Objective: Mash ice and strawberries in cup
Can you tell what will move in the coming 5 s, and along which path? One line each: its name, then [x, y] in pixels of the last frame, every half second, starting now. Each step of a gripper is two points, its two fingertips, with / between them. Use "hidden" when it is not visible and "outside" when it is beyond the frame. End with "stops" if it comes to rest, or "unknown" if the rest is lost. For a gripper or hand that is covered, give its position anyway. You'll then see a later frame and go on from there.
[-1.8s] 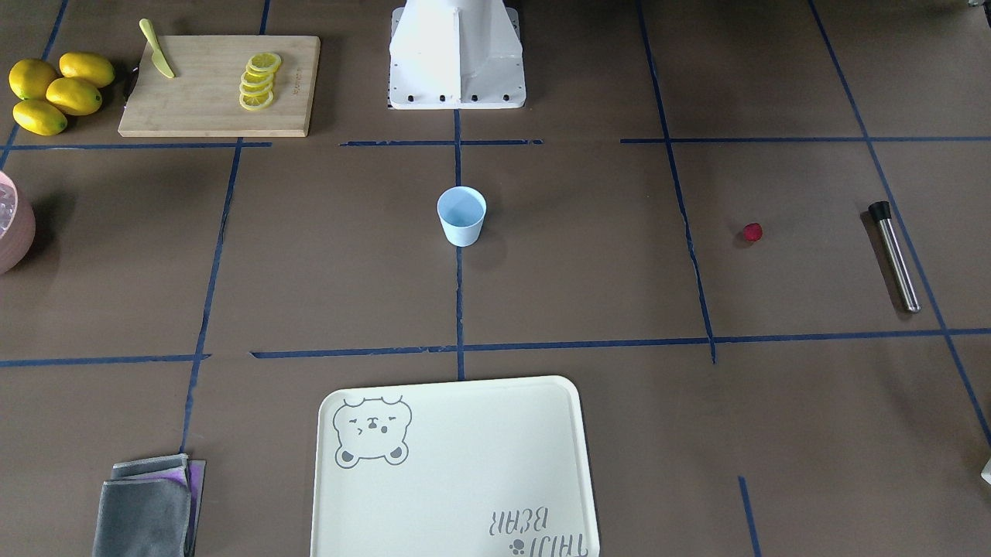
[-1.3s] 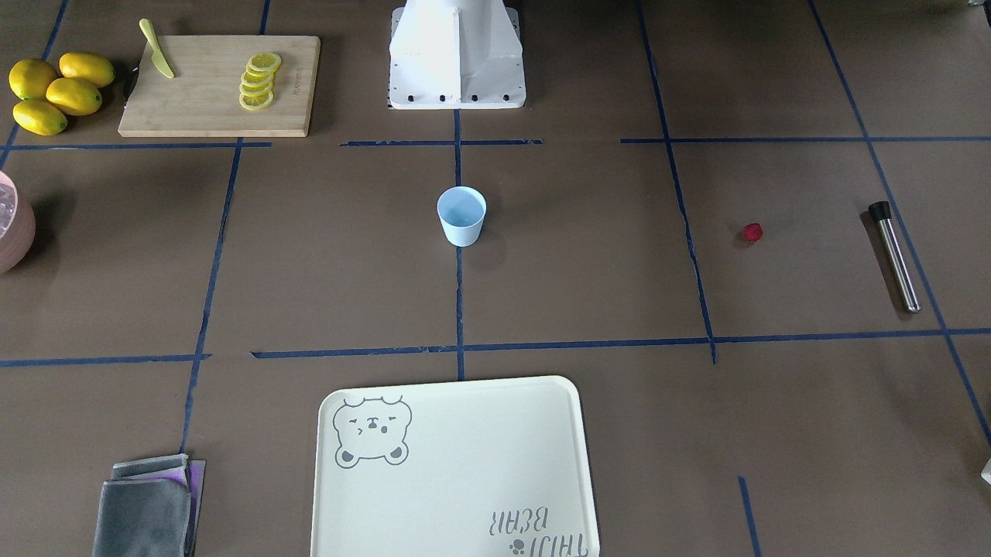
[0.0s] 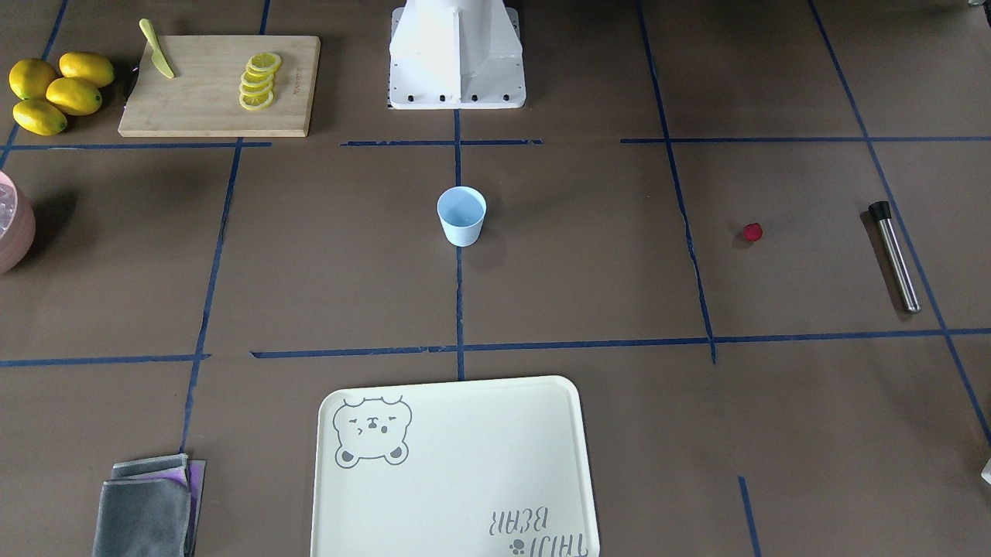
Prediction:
clear ice cube: hidden hidden hidden hidden hidden hidden hidden hidden [158, 204] [258, 201] [357, 198]
robot's right gripper: outside outside outside outside outside outside outside [12, 207]/outside [179, 204]/[168, 201] [354, 193]/[342, 190] [444, 196]/[432, 193]

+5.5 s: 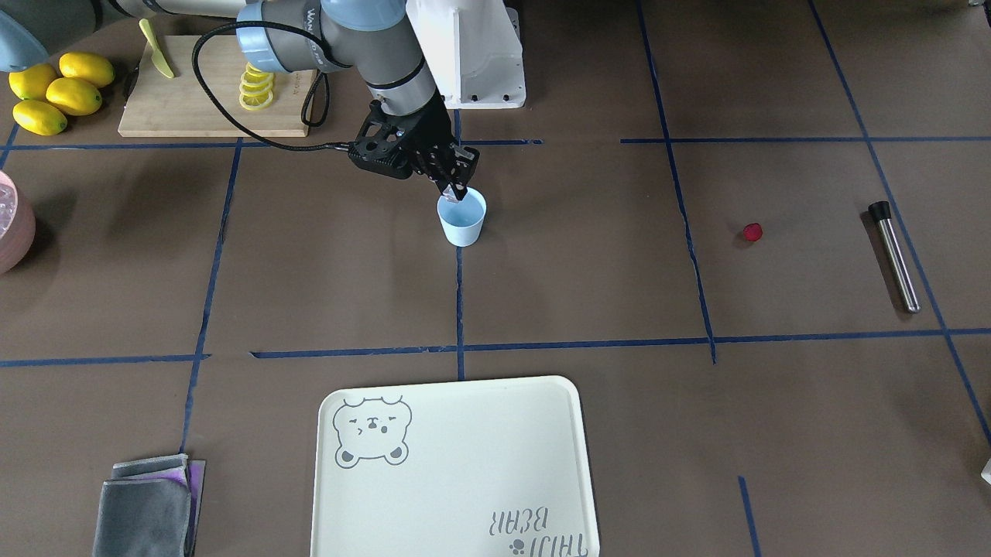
robot's right gripper: [461, 199]/[449, 195] [471, 201]/[443, 193] [364, 202]/[334, 192] [154, 196]/[117, 191] [8, 196]/outside outside outside outside outside outside outside

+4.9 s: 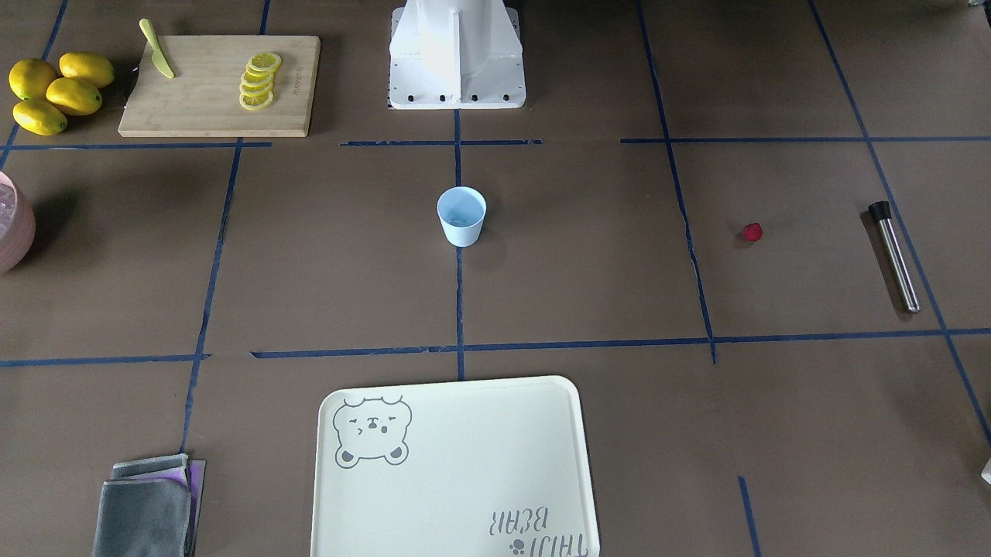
clear ice cube: hidden hidden hidden [285, 195] [360, 203] [435, 211] [460, 216] stops
robot's right gripper: outside [12, 226]/outside [153, 216]/[142, 213] [342, 200]/[331, 196] [434, 196]/[423, 192] [456, 200]/[445, 197] [461, 203]/[433, 195] [374, 196]/[331, 182] [225, 188]/[175, 176] [74, 198]/[19, 187] outside

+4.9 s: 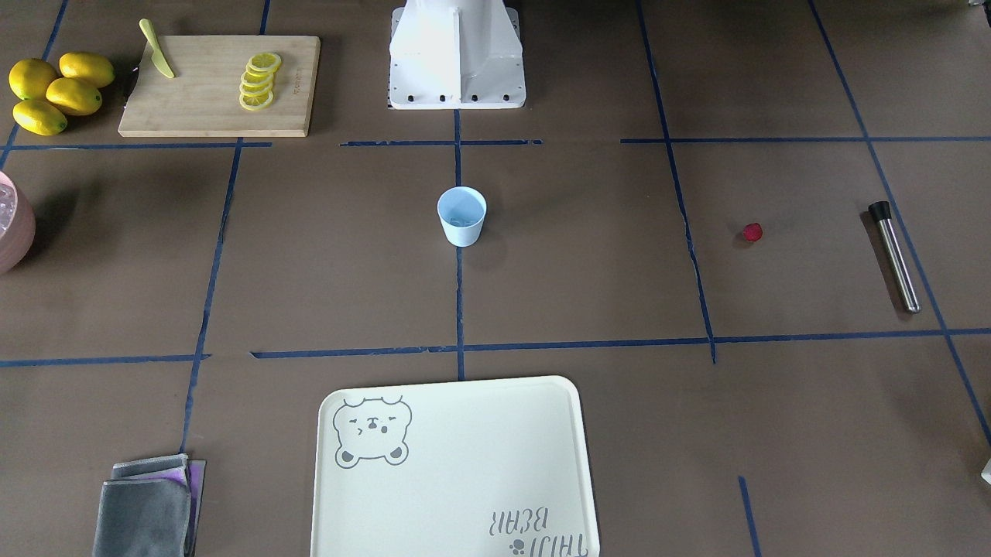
clear ice cube: hidden hidden hidden hidden hidden hidden hidden [409, 212] [431, 212] [463, 212] [463, 214]
robot's right gripper: [1, 203]/outside outside outside outside outside outside [125, 233]/[115, 227] [350, 220]/[340, 214] [461, 221]/[451, 215] [466, 219]/[456, 213] [461, 220]/[447, 211]

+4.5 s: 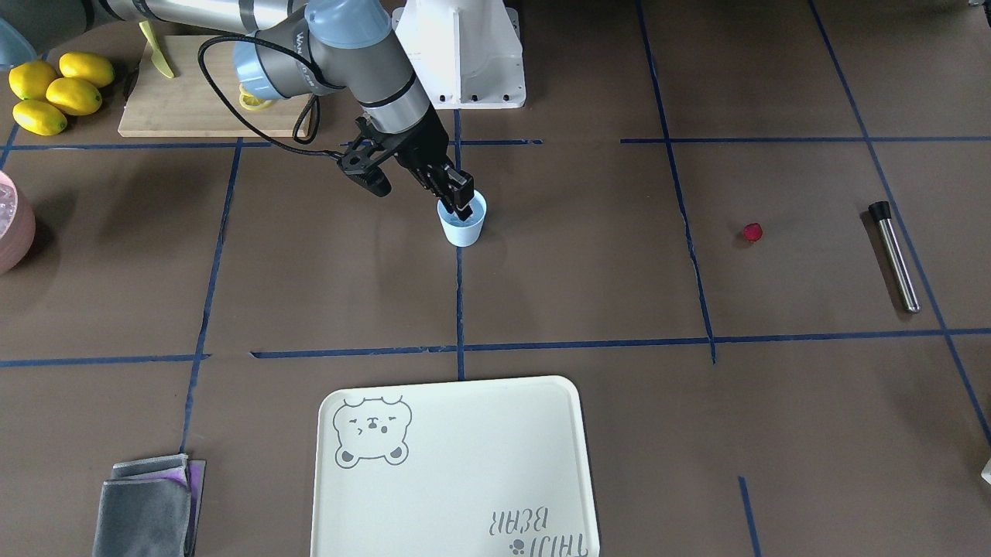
robot's left gripper: outside outside outside outside outside outside outside/[985, 139] [939, 181]/[879, 169] [836, 202]/[781, 189] [806, 231]/[755, 219] [785, 238]/[737, 227]
robot's right gripper: [466, 219]/[456, 213] [461, 220]/[447, 211] [464, 215]/[440, 199] [372, 201]/[335, 180] [155, 206]/[112, 187] outside outside outside stops

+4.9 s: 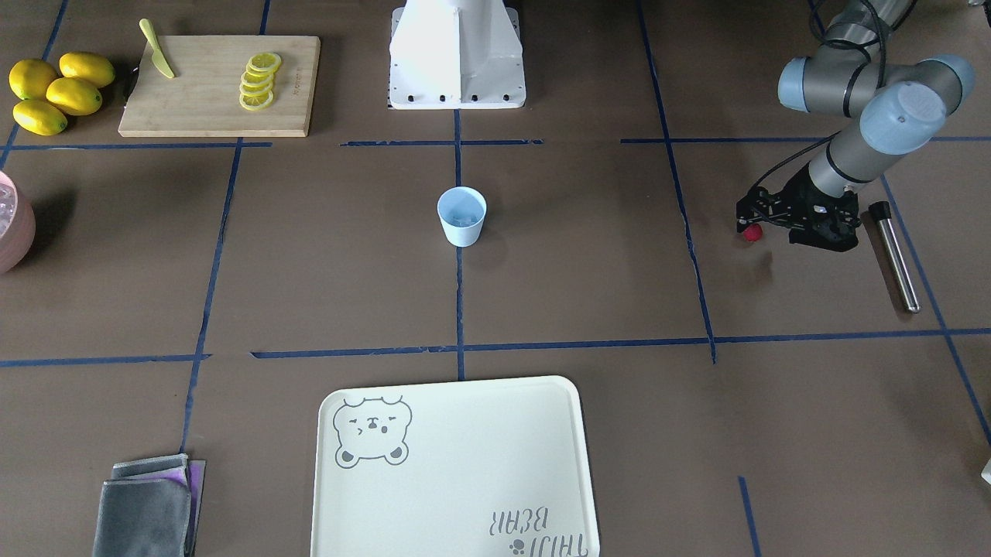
red strawberry: [751, 232] [751, 232] [751, 232] [748, 233] [736, 234] [601, 213] [478, 196] [472, 204] [467, 212] stops
robot's left gripper: [788, 239]/[740, 228] [779, 238]/[731, 226] [776, 238]/[731, 227] [766, 237]/[734, 229] [729, 243]/[713, 239] [567, 223]/[551, 219] [482, 195]/[465, 192] [470, 192]/[454, 188] [487, 197]/[445, 187] [552, 199]/[509, 190] [711, 227]/[667, 215]

